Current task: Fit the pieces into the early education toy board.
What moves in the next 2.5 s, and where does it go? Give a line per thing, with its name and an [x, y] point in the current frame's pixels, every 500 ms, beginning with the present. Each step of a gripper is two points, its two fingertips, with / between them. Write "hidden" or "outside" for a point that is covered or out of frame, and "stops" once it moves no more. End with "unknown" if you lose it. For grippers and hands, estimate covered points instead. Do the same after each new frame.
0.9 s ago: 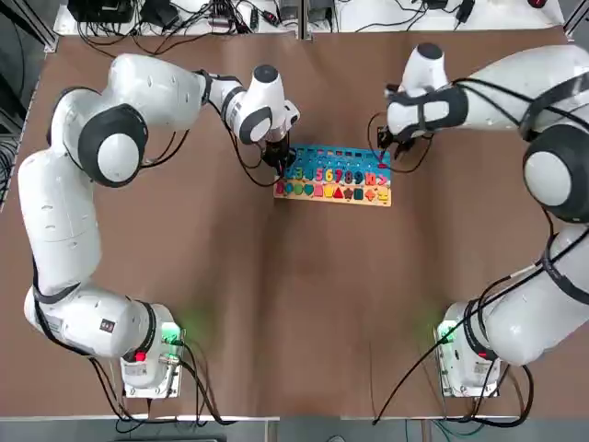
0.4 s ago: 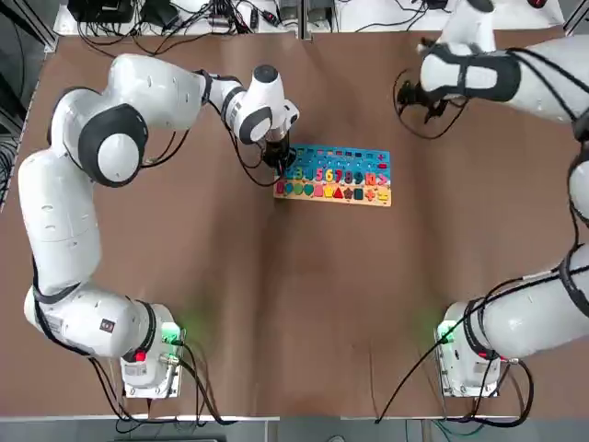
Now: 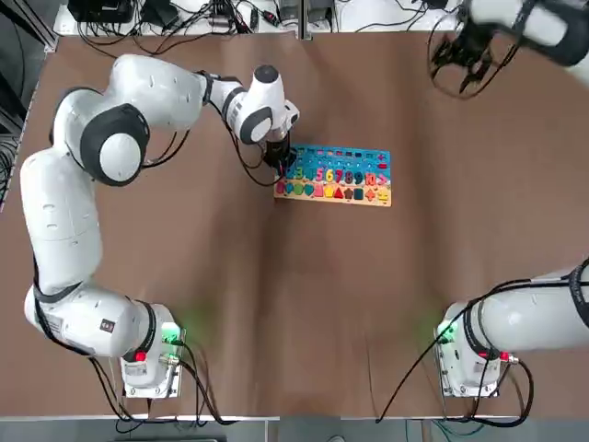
left gripper: [279, 173]/[284, 173] [280, 173]/[285, 173] [276, 169]/[288, 169] [254, 125]/[272, 123] [193, 56]/[221, 50] [135, 29]/[167, 25]
right gripper: [433, 78]/[460, 93] [480, 19]/[513, 30] outside [501, 3]/[539, 6] [499, 6]/[537, 8] [498, 10]/[534, 11]

